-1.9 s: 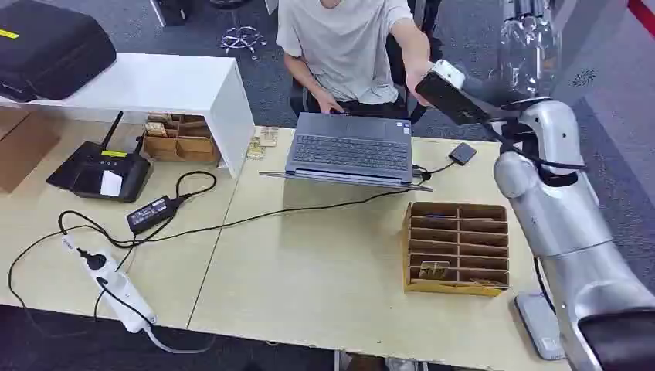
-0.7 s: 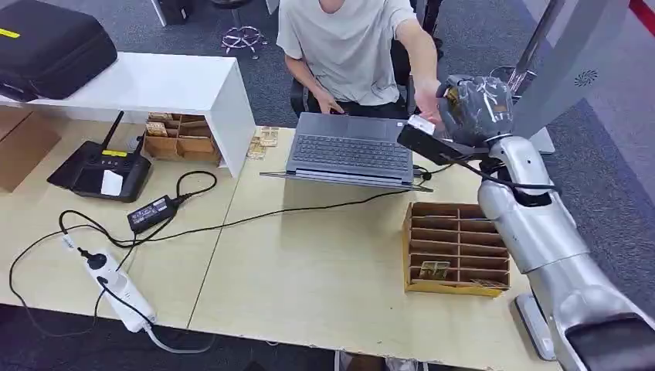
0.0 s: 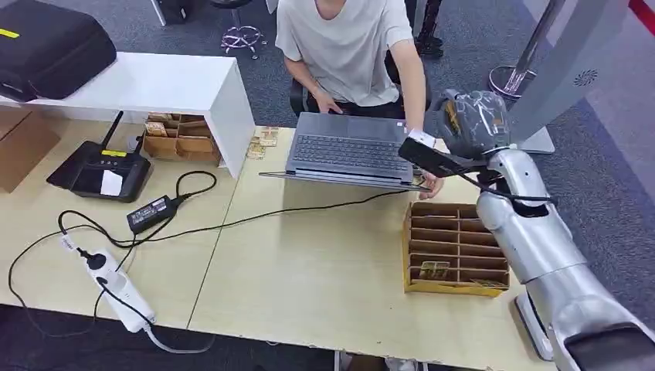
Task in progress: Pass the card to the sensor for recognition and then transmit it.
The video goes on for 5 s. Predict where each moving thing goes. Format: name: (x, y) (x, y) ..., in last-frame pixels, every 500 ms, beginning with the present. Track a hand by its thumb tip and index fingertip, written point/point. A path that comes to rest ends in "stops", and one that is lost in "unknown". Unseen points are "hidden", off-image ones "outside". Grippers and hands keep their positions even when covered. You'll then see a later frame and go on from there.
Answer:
yellow card: (451, 116) (492, 158) (566, 256) hidden hidden hidden hidden hidden hidden hidden hidden
black smartphone: hidden hidden (343, 111) (348, 101) (346, 106) (341, 112) (341, 108) (342, 102) (337, 96) stops
right robot hand: (443, 111)/(449, 96) (481, 154)/(489, 140) (552, 249)/(561, 239) (555, 302)/(551, 289) (534, 315)/(532, 303) (539, 312)/(536, 300) (559, 323)/(558, 310) (580, 337)/(583, 323) (570, 342)/(572, 328) (609, 285)/(615, 270) (575, 223)/(580, 208)
human hand on the left: (342, 111)/(329, 116) (342, 112)/(330, 116) (343, 112)/(330, 116) (340, 99)/(344, 107) (335, 104)/(344, 111) (334, 109)/(337, 117) (336, 105)/(334, 113) (338, 99)/(332, 108) (331, 92)/(328, 104) stops
human hand on the right: (421, 178)/(423, 197) (408, 177)/(400, 190) (410, 170)/(403, 184) (413, 176)/(402, 188) (413, 181)/(398, 190) (413, 179)/(399, 190) (390, 153)/(383, 162) (360, 122)/(363, 128) (354, 116)/(359, 121) (354, 116)/(359, 121) (390, 117)/(394, 125)

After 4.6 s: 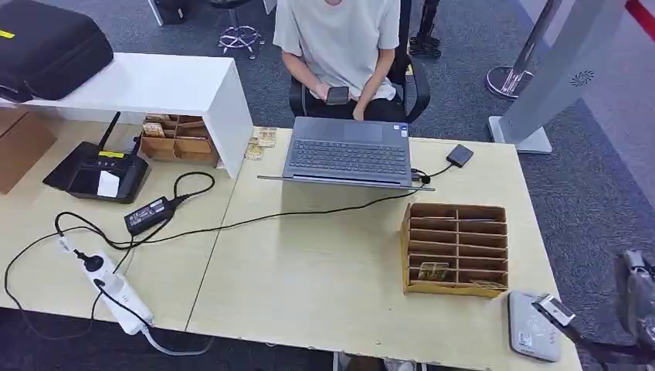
yellow card: hidden hidden hidden hidden hidden (338, 120) (304, 128) (270, 137) (252, 149) stops
black smartphone: (338, 95) (337, 99) (336, 103) (333, 108) (335, 106) (334, 106) (334, 106) (334, 107) (333, 107) (333, 104) (338, 103)
right robot hand: (620, 271)/(627, 255) (564, 211)/(569, 196) (508, 152)/(510, 137) (457, 104)/(455, 89) (452, 100)/(450, 86) (446, 107)/(434, 68) (467, 135)/(469, 87) (487, 164)/(505, 106) (498, 241)/(527, 178) (482, 308)/(504, 243) (472, 332)/(494, 270)
human hand on the left: (331, 89)/(327, 100) (330, 92)/(327, 104) (329, 94)/(326, 108) (326, 97)/(322, 112) (327, 95)/(324, 110) (330, 96)/(326, 111) (327, 98)/(324, 111) (325, 101)/(322, 111) (323, 100)/(320, 110) (329, 97)/(323, 107) (331, 96)/(327, 108)
human hand on the right: (354, 116)/(359, 121) (399, 117)/(403, 126) (445, 119)/(446, 131) (456, 105)/(454, 116) (451, 99)/(448, 110) (335, 102)/(338, 115) (303, 114)/(303, 125) (272, 125)/(269, 135) (256, 133)/(254, 147) (320, 97)/(317, 108) (353, 110)/(357, 118)

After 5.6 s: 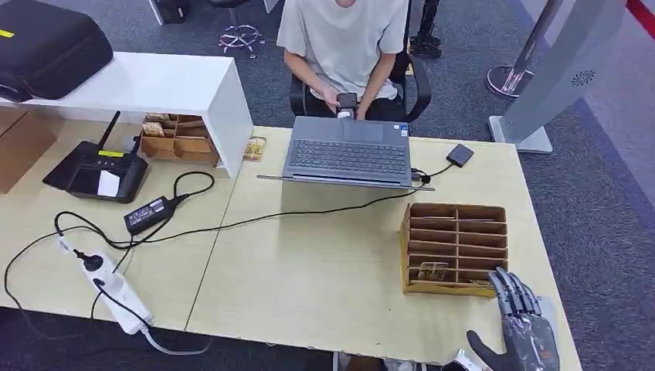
right robot hand: (470, 333)/(491, 274) (466, 322)/(484, 266) (493, 310)/(502, 256) (529, 310)/(523, 256) (521, 310)/(511, 259) (499, 311)/(486, 262) (469, 311)/(452, 262) (470, 306)/(455, 258) (480, 307)/(467, 256) (484, 307)/(471, 257) (494, 297)/(486, 246)

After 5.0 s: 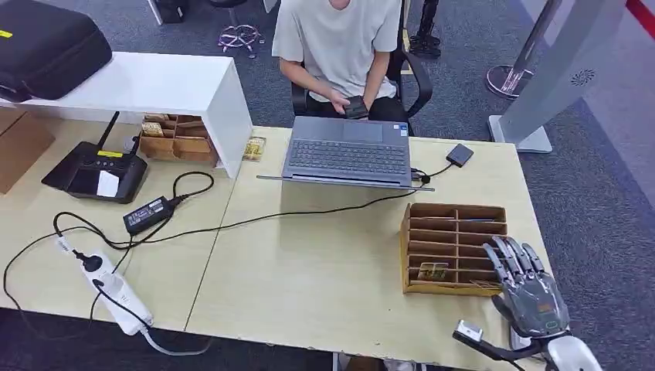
brown slotted card organizer: (455, 248) (455, 248) (455, 248) (455, 248) (455, 248) (455, 248) (456, 249) (458, 252) (464, 261) stops
right robot hand: (494, 297)/(486, 246) (506, 296)/(497, 243) (509, 302)/(501, 250) (507, 317)/(497, 264) (501, 317)/(491, 264) (492, 313)/(481, 262) (485, 308)/(474, 264) (485, 302)/(478, 283) (483, 301)/(477, 288) (483, 297)/(477, 284) (482, 293)/(477, 279)

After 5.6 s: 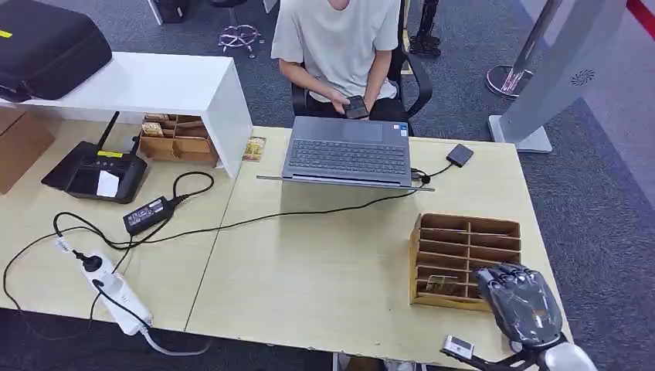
right robot hand: (482, 287)/(477, 273) (502, 319)/(497, 281) (521, 352)/(514, 299) (513, 350)/(506, 297) (492, 333)/(486, 280) (477, 319)/(472, 266) (488, 313)/(483, 261) (501, 311)/(499, 258) (507, 315)/(505, 261) (514, 315)/(513, 277) (518, 311)/(516, 297)

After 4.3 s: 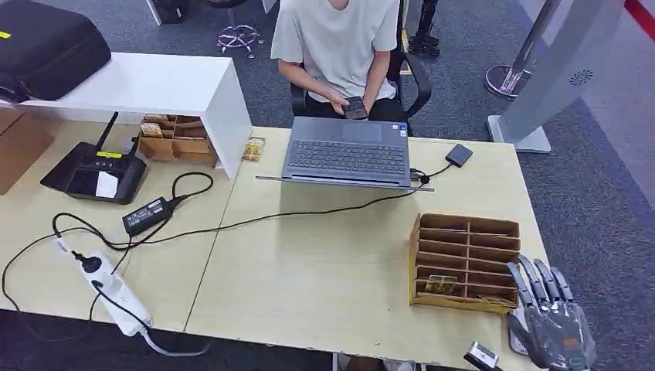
right robot hand: (511, 318)/(511, 264) (518, 311)/(516, 296) (519, 312)/(516, 299) (507, 315)/(507, 290) (496, 318)/(497, 281) (484, 321)/(488, 272) (484, 324)/(486, 270) (492, 319)/(491, 265) (499, 314)/(499, 266) (504, 311)/(503, 276) (509, 308)/(506, 286)

